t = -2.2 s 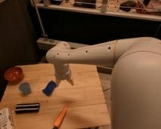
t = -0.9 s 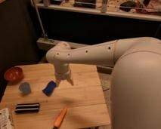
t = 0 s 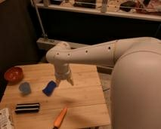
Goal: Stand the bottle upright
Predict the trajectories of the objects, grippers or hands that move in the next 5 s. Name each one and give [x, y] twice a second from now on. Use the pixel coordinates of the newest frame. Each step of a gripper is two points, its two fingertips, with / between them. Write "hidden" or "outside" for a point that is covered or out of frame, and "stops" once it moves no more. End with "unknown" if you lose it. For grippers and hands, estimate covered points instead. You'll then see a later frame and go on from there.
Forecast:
robot's right gripper: [57, 85]/[72, 83] [50, 86]/[66, 83] [37, 90]/[53, 84] [27, 96]/[43, 86] [18, 104]/[36, 93] [17, 110]/[35, 98] [17, 110]/[35, 98] [17, 110]/[35, 98] [17, 110]/[35, 98] [6, 114]/[25, 100] outside/[13, 110]

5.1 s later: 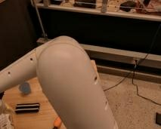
robot's right gripper: outside/[11, 113] outside/[6, 125] outside outside outside outside outside outside outside outside outside

